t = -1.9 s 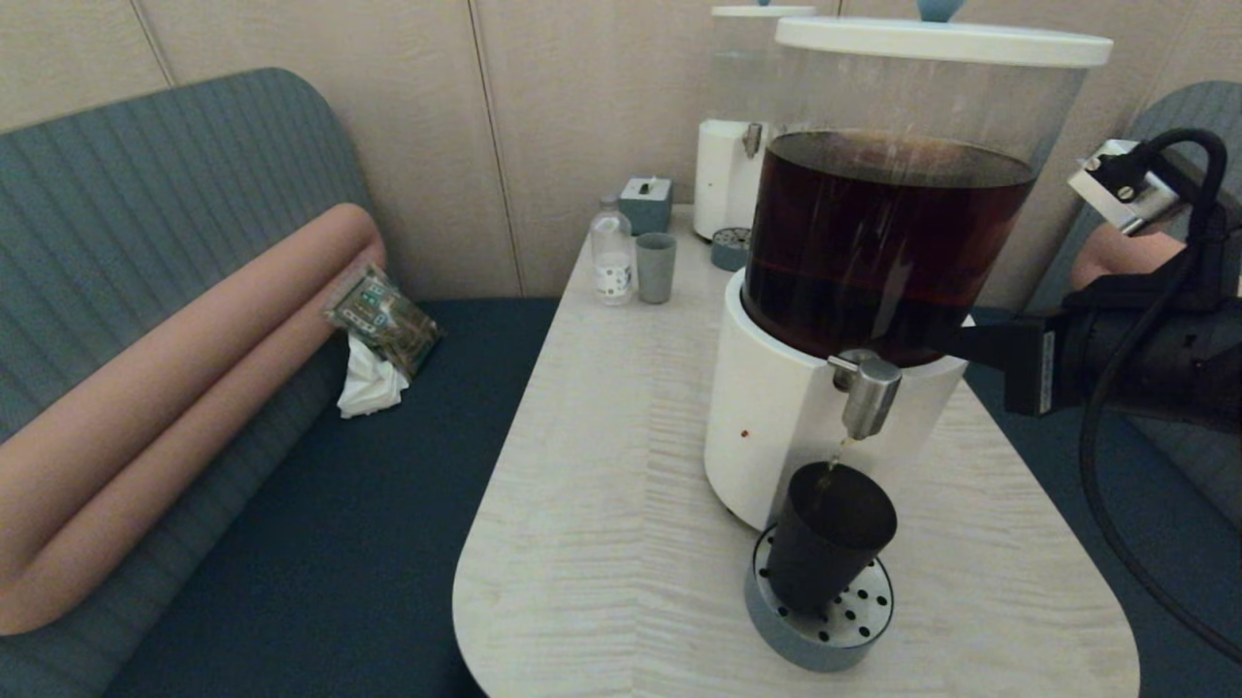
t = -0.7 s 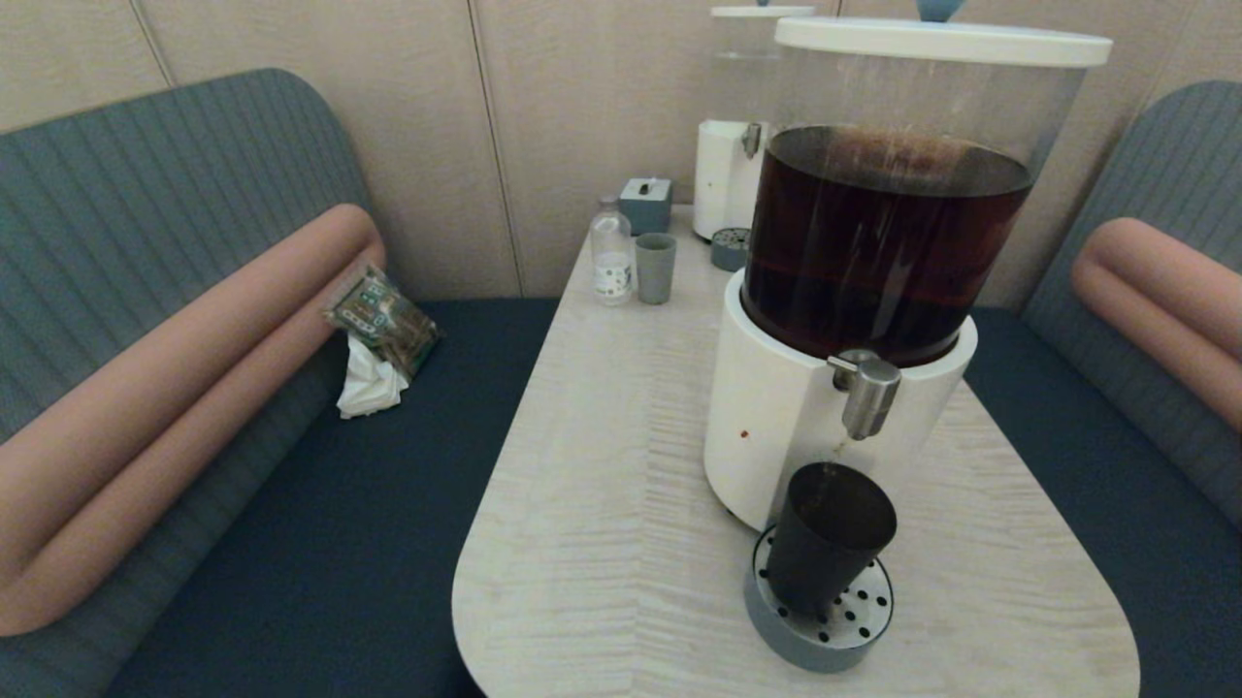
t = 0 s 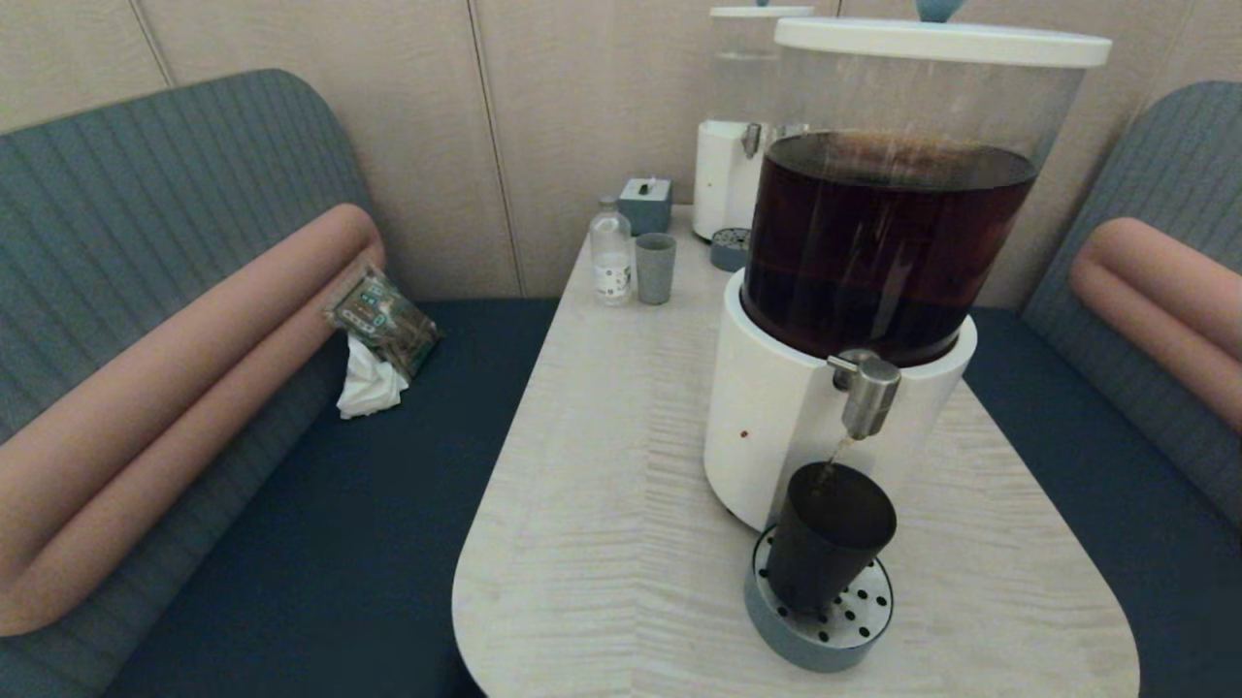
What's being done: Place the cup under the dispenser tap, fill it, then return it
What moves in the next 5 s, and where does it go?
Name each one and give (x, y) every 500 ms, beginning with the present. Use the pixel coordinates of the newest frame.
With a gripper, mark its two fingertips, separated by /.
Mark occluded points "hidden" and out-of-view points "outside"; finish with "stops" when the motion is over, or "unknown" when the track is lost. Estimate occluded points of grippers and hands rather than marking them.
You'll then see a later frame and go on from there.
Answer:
robot's left gripper: outside outside outside outside outside outside outside (104, 464)/(106, 466) (430, 285)/(431, 286) (598, 318)/(600, 319) (701, 315)/(703, 316)

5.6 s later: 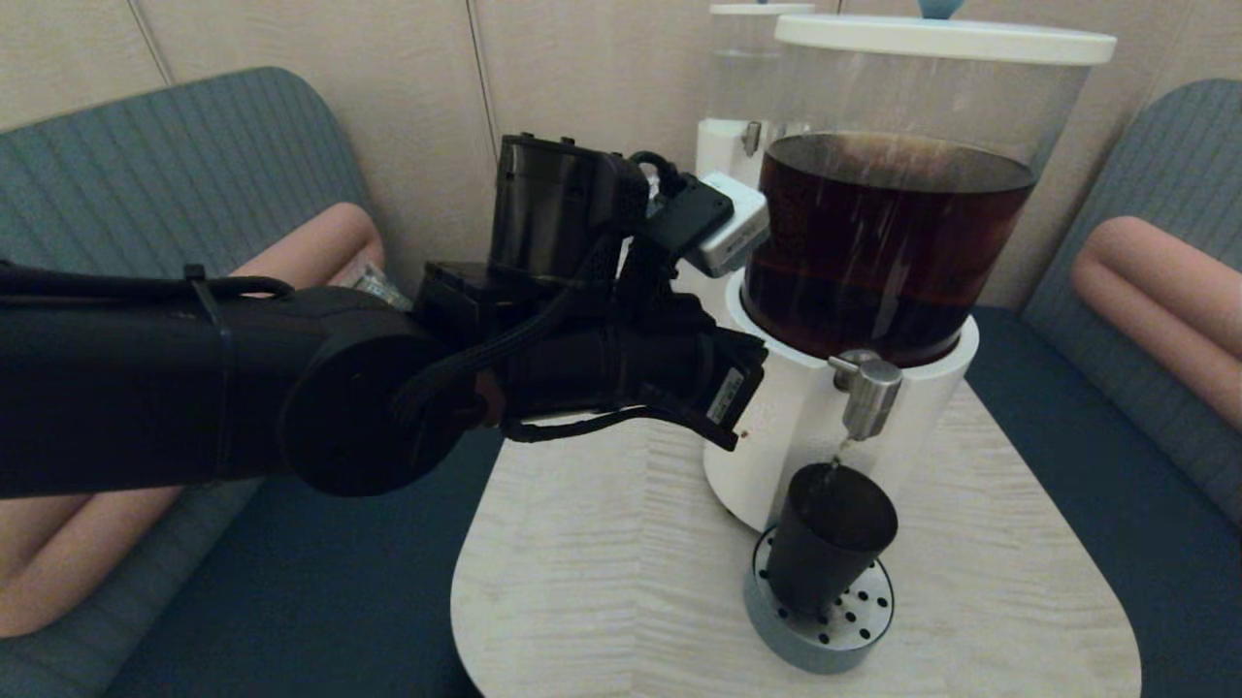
robot's left gripper: (757, 344)/(759, 345) (789, 343)/(791, 345) (811, 360)/(813, 362) (824, 362)/(826, 363) (844, 352)/(846, 354) (875, 348)/(877, 350) (898, 353)/(901, 355) (900, 358)/(902, 360) (855, 356)/(857, 358) (731, 318)/(734, 320) (473, 180)/(475, 180)

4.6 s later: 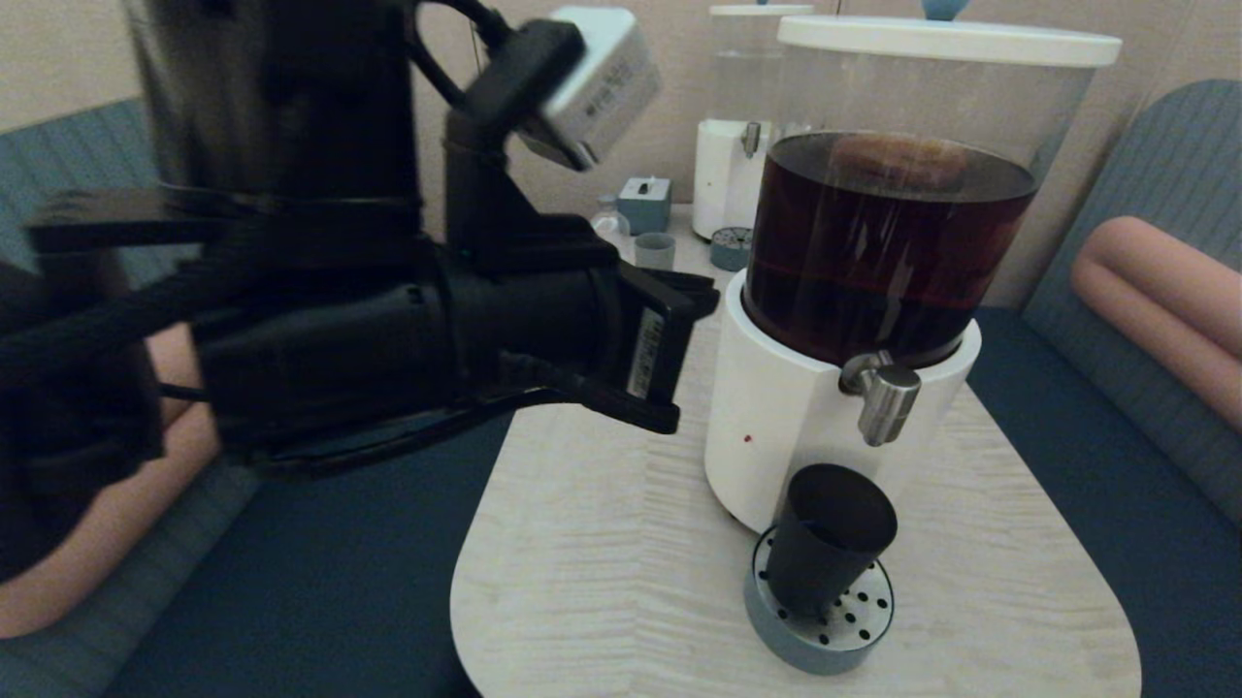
robot's left gripper: (704, 289)/(706, 290) (391, 160)/(393, 160) (50, 183)/(49, 182) (213, 545)/(213, 548) (313, 512)/(320, 557) (423, 436)/(454, 512) (533, 402)/(573, 477) (608, 422)/(648, 505) (664, 453)/(706, 550) (689, 473)/(731, 571) (716, 481)/(761, 584)

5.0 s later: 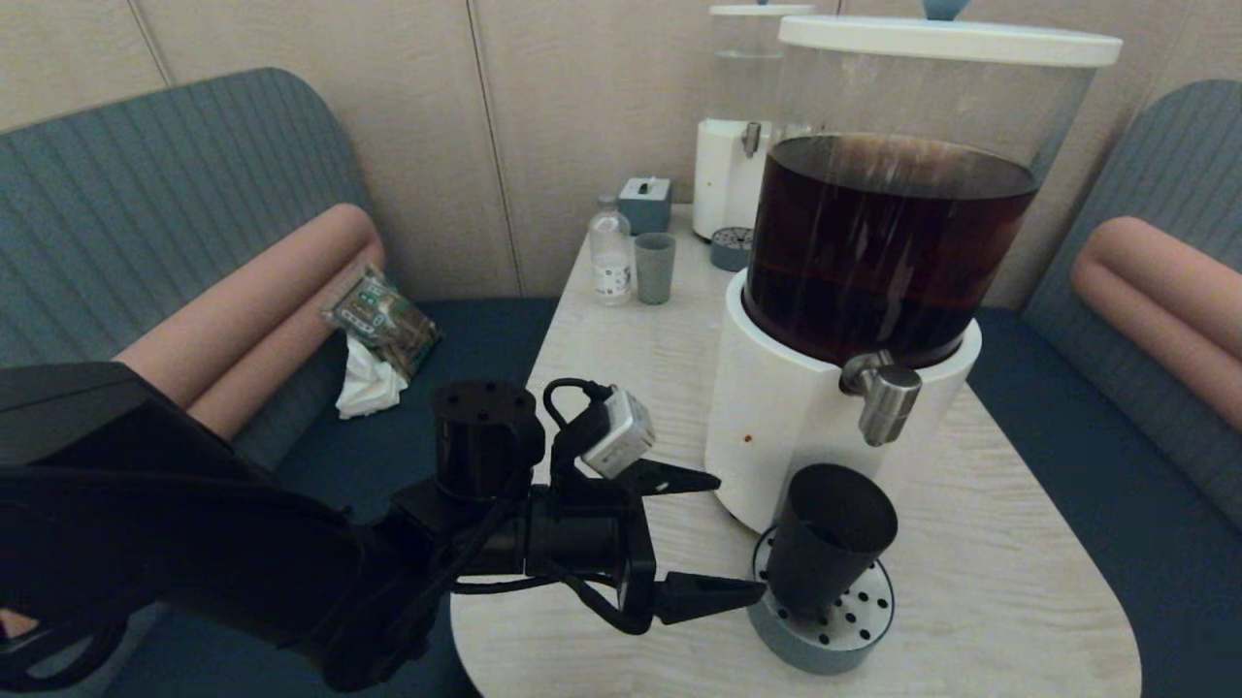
robot's left gripper: (716, 481)/(761, 584) (738, 493)/(784, 600) (753, 504)/(800, 619) (760, 493)/(811, 601) (765, 491)/(818, 597) (774, 484)/(832, 585) (778, 478)/(838, 577) (779, 478)/(841, 575) (788, 477)/(854, 572) (798, 478)/(865, 574) (805, 480)/(873, 576)

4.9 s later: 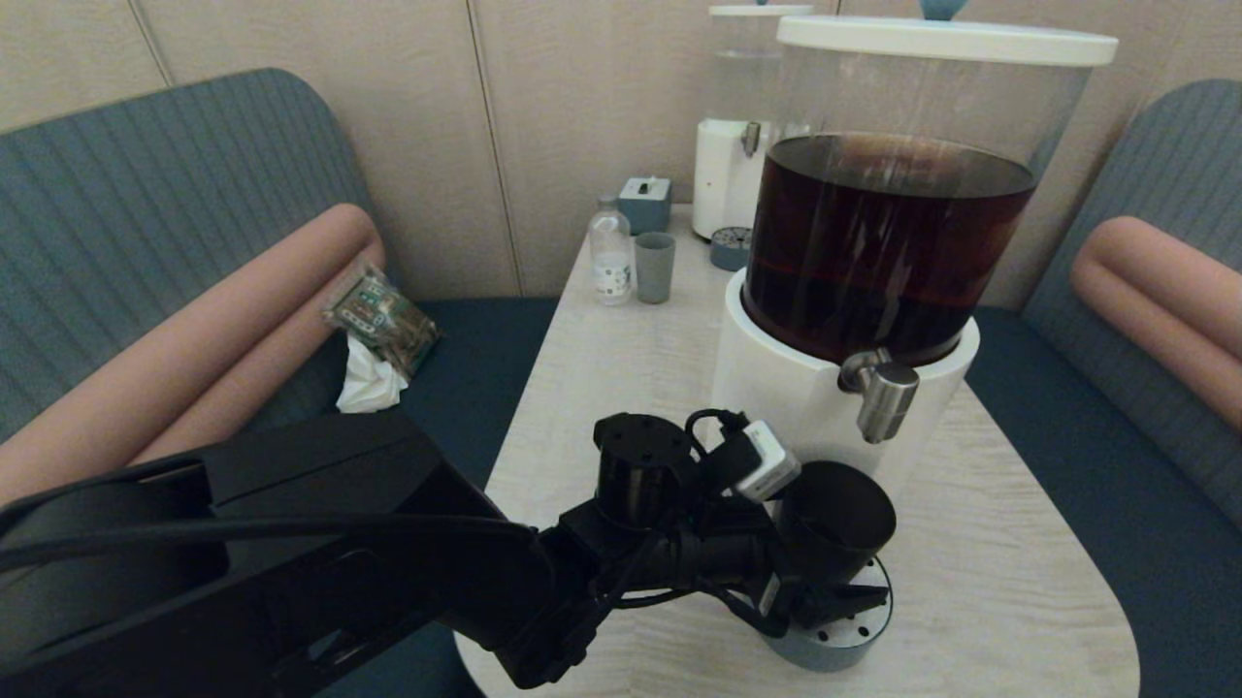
black cup: (829, 535) (825, 529) (827, 533) (810, 530) (788, 512) (721, 468) (625, 407) (563, 338) (574, 355) (580, 383) (580, 386)
robot's left gripper: (805, 479)/(873, 575) (813, 489)/(862, 558) (818, 500)/(858, 556) (801, 500)/(842, 555) (779, 481)/(823, 535) (724, 441)/(768, 483) (621, 388)/(665, 412) (559, 323)/(601, 336) (570, 341)/(608, 352) (574, 377)/(609, 387) (575, 384)/(611, 394)

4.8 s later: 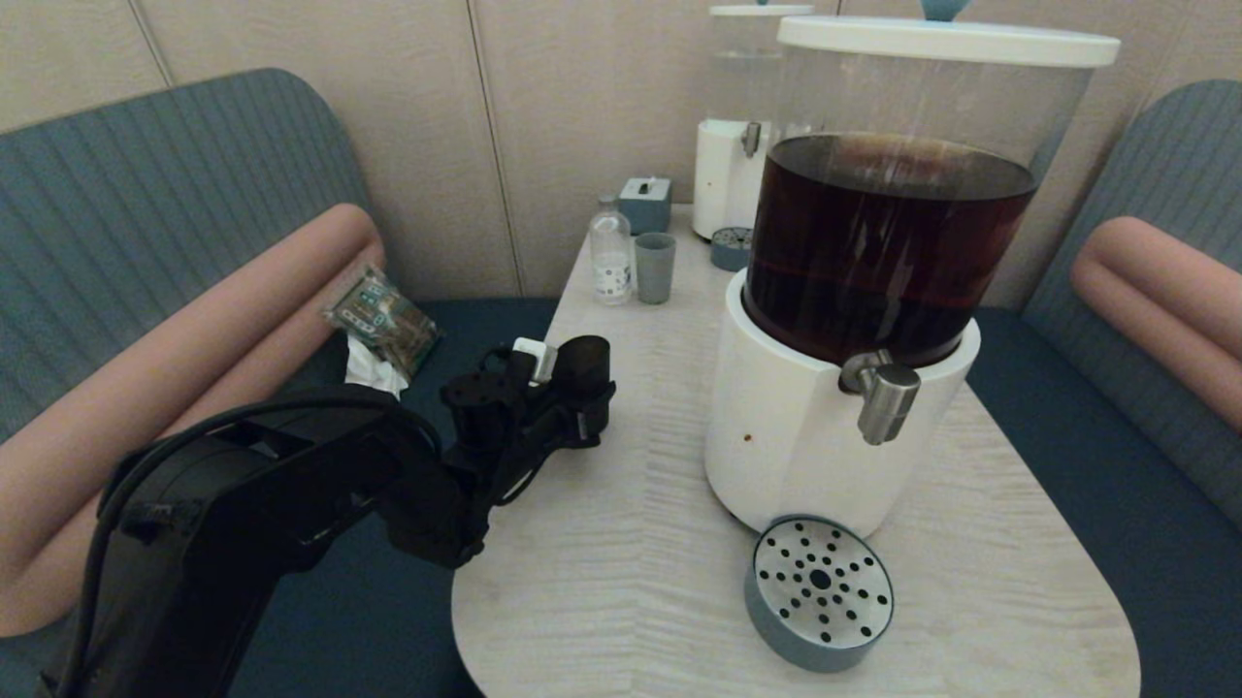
robot's left gripper: (575, 383)/(610, 393) (575, 384)/(611, 394) (569, 385)/(617, 399) (561, 379)/(620, 396) (531, 374)/(600, 394) (447, 360)/(535, 388) (298, 354)/(366, 370) (90, 375)/(93, 375) outside stops

